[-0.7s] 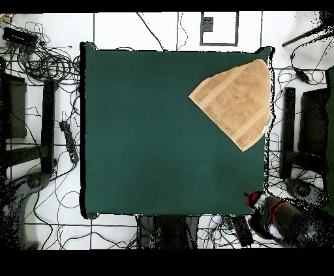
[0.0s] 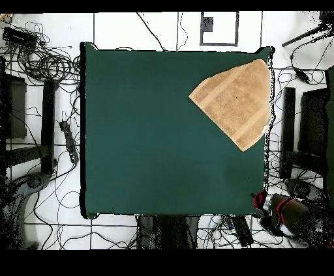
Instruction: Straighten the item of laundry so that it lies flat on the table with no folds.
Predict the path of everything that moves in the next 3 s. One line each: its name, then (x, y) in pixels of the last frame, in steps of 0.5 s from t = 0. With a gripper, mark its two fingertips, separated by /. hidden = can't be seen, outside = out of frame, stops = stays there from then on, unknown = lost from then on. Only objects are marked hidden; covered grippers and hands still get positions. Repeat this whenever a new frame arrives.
gripper: (257, 196)/(267, 200) (247, 175)/(258, 177) (238, 155)/(248, 156) (238, 142)/(247, 143) (242, 137)/(252, 139) (242, 125)/(252, 126) (233, 111)/(243, 112)

